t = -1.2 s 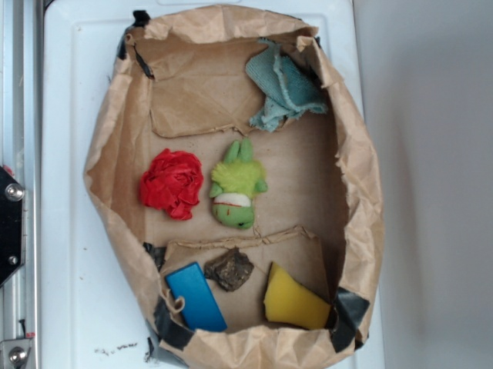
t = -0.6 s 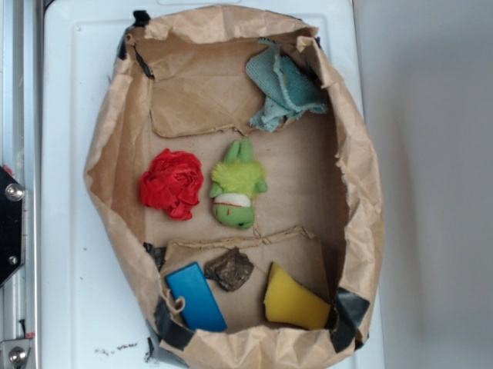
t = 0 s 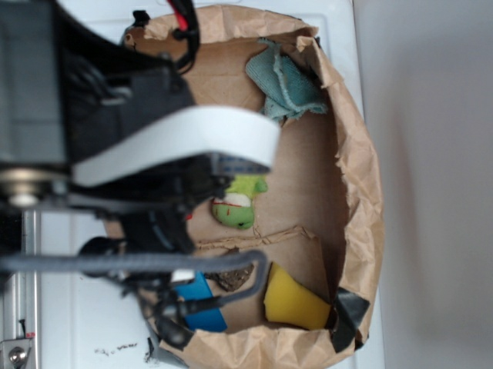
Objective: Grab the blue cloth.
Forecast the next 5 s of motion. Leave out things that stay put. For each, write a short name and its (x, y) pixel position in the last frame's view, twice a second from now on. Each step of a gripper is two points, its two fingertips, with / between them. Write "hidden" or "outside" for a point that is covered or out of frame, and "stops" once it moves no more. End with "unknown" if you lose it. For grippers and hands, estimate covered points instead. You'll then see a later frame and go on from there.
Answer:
robot's right gripper: (206, 122)/(223, 217) (246, 105)/(275, 184) (249, 97)/(281, 175) (249, 98)/(281, 176) (248, 68)/(279, 138) (277, 71)/(315, 132) (280, 75)/(319, 134) (280, 76)/(319, 134) (295, 78)/(335, 132) (309, 85)/(338, 122) (311, 100)/(321, 117)

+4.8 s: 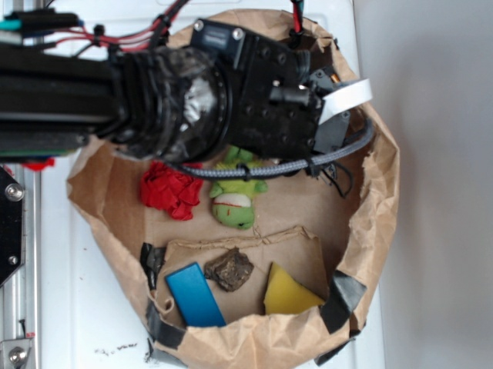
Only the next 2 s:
blue cloth: hidden hidden (258, 134) (239, 157) (234, 166)
robot's right gripper: (313, 95)/(329, 116) (300, 103)/(308, 122) (283, 105)/(288, 128) (275, 127)/(276, 153) (283, 134)/(284, 164)

